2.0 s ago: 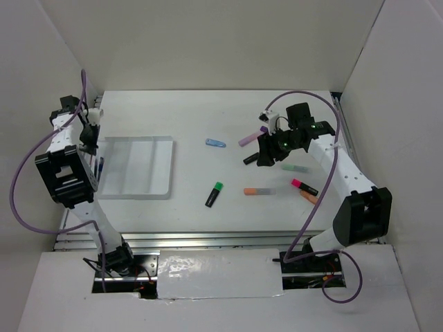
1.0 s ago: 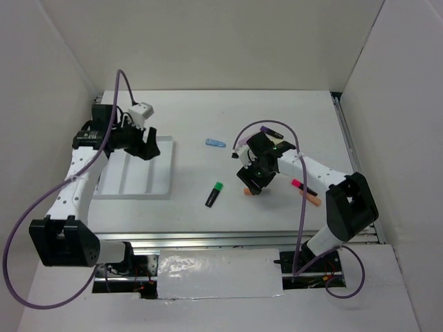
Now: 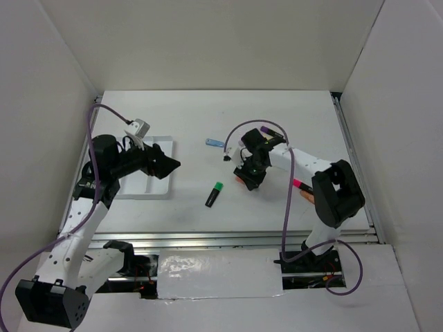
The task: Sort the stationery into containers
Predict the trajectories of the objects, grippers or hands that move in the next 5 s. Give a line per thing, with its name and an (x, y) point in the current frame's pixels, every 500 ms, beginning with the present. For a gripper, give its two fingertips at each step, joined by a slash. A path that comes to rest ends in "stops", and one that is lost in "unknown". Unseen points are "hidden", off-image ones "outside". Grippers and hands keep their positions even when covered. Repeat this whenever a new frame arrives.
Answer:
orange-capped translucent highlighter: (248, 184) (227, 172) (216, 170) (211, 166) (207, 168) (201, 161) (163, 155) (114, 150) (115, 159) (117, 165) (117, 165)
robot's left gripper: (165, 153)/(180, 162) (184, 159)/(196, 163) (194, 162)/(205, 163) (195, 162)/(205, 162) (196, 155)/(204, 154) (197, 154)/(203, 152) (173, 140)/(177, 139) (113, 147)/(118, 147) (113, 155)/(119, 155) (112, 149)/(125, 150) (130, 137)/(143, 139)
robot's right gripper: (250, 189)/(252, 185) (226, 175)/(229, 172) (216, 173)/(218, 171) (208, 170)/(210, 167) (207, 170)/(210, 168) (198, 164)/(201, 161) (199, 164)/(206, 158) (226, 160)/(232, 155) (243, 154)/(250, 150) (245, 141)/(251, 138) (238, 144)/(248, 139)

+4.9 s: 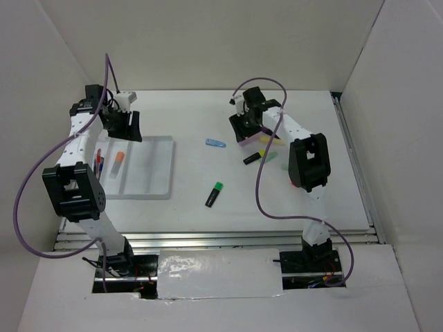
pastel lilac highlighter: (251, 138) (251, 138) (251, 138) (250, 138) (248, 137) (244, 139) (227, 151) (196, 152) (189, 157) (155, 161) (107, 162)
robot's left gripper: (128, 138)/(141, 140) (135, 138)/(148, 139) (138, 138)/(150, 139) (137, 143)/(148, 142) (137, 142)/(148, 141) (139, 143)/(150, 143) (154, 150)/(168, 148) (174, 151)/(189, 147) (186, 150)/(190, 149) (147, 139)/(152, 139) (106, 155)/(111, 156)
robot's right gripper: (238, 141)/(247, 136) (248, 152)/(259, 140) (247, 144)/(256, 129) (240, 138)/(249, 124) (247, 139)/(253, 130) (248, 146)/(250, 143) (228, 157)/(230, 155) (198, 161)/(200, 159) (192, 166)/(195, 164) (199, 163)/(206, 158) (214, 167)/(221, 162)

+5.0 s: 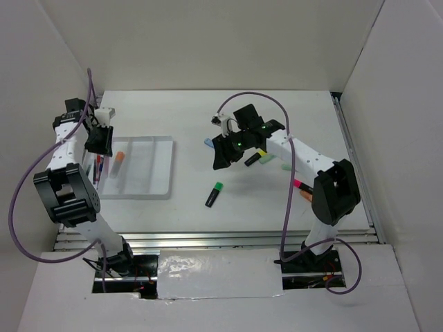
pastel lilac highlighter: (106, 162) (115, 166) (118, 173) (118, 174) (118, 174) (118, 174) (118, 174) (118, 174) (118, 174) hidden hidden
pastel yellow highlighter: hidden hidden (273, 142) (273, 142) (273, 140) (272, 140) (270, 142) (254, 139) (212, 136) (191, 148) (189, 148)
robot's left gripper: (107, 154)/(112, 154) (109, 157)/(117, 158) (109, 153)/(124, 154) (119, 139)/(133, 141) (126, 144)/(138, 145) (126, 145)/(137, 145) (126, 145)/(137, 144) (127, 131)/(139, 129) (166, 126)/(178, 126) (175, 131)/(185, 128) (186, 143)/(189, 142)
robot's right gripper: (214, 167)/(221, 162) (223, 161)/(230, 156) (258, 148)/(268, 145) (269, 138)/(280, 133) (269, 143)/(279, 136) (270, 143)/(276, 138) (271, 146)/(274, 143) (262, 135)/(266, 133) (207, 145)/(211, 142) (188, 153)/(191, 150) (186, 152)/(190, 150)

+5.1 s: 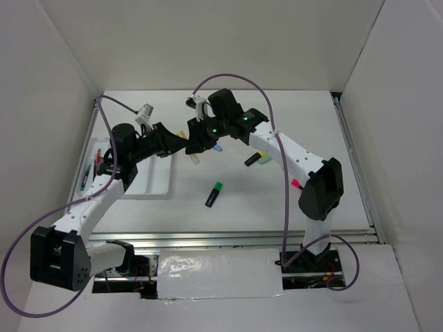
pastel yellow highlighter: (188, 148) (142, 144) (101, 173) (107, 179) (111, 181) (111, 181) (111, 181) (111, 181) hidden hidden hidden
pastel green highlighter: (296, 168) (296, 168) (296, 168) (296, 168) (296, 168) (296, 168) (282, 162) (254, 153) (215, 154) (202, 158) (198, 155)
robot's left gripper: (186, 142)/(189, 141) (124, 133)/(129, 132) (99, 162)/(104, 162) (105, 170)/(111, 170) (107, 166)/(121, 166) (116, 159)/(128, 160) (119, 148)/(131, 149) (154, 136)/(166, 137) (183, 135)/(194, 134) (188, 143)/(198, 141) (194, 147)/(198, 147)
robot's right gripper: (186, 152)/(190, 150) (213, 155)/(221, 148) (246, 160)/(254, 154) (280, 162)/(289, 157) (293, 169)/(303, 164) (294, 170)/(307, 161) (299, 171)/(302, 169) (251, 156)/(254, 154) (207, 162)/(210, 160) (198, 164)/(201, 161) (195, 158)/(198, 156)

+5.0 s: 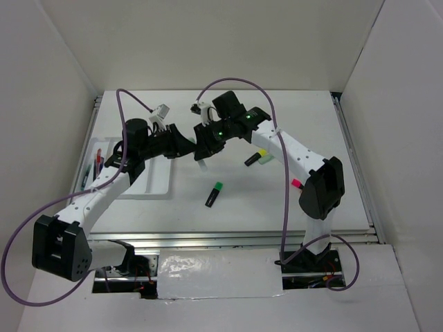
pastel green highlighter: (198, 155) (153, 139) (99, 156) (109, 157) (110, 156) (110, 156) hidden (110, 156) (110, 156) hidden (110, 156)
black highlighter with green cap: (214, 194) (214, 194) (214, 194) (214, 194) (214, 194) (214, 194) (214, 194) (214, 194) (212, 193) (183, 164) (149, 157)
robot's left gripper: (194, 147)/(198, 147) (149, 133)/(153, 132) (95, 147)/(99, 146) (110, 150)/(115, 151) (106, 141)/(121, 143) (93, 114)/(117, 119) (175, 162)/(191, 171) (210, 184)/(224, 193) (213, 188)/(221, 192) (191, 172)/(196, 174) (146, 147)/(152, 148)
robot's right gripper: (195, 158)/(198, 156) (200, 163)/(208, 156) (237, 171)/(246, 165) (246, 170)/(255, 165) (250, 169)/(259, 164) (280, 161)/(293, 154) (303, 179)/(323, 174) (318, 186)/(338, 183) (314, 184)/(335, 179) (309, 188)/(325, 183) (307, 183)/(320, 178)

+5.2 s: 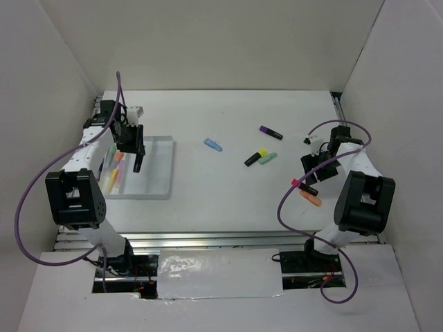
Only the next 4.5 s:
black highlighter with pink cap: (305, 187) (305, 187) (305, 187) (306, 185) (304, 180) (293, 170) (260, 153) (224, 147) (205, 149) (161, 150)
robot's left gripper: (139, 152)/(145, 153) (132, 151)/(139, 152) (129, 149)/(141, 150) (133, 147)/(144, 147) (137, 136)/(149, 133) (142, 133)/(153, 130) (187, 135)/(198, 137) (210, 140)/(220, 140) (217, 139)/(219, 139) (156, 137)/(159, 137)
robot's right gripper: (307, 184)/(319, 180) (308, 187)/(317, 184) (308, 188)/(316, 185) (307, 190)/(315, 186) (303, 186)/(308, 182) (300, 185)/(304, 182) (257, 144)/(261, 141) (219, 156)/(222, 154) (216, 155)/(219, 153) (238, 140)/(249, 135)

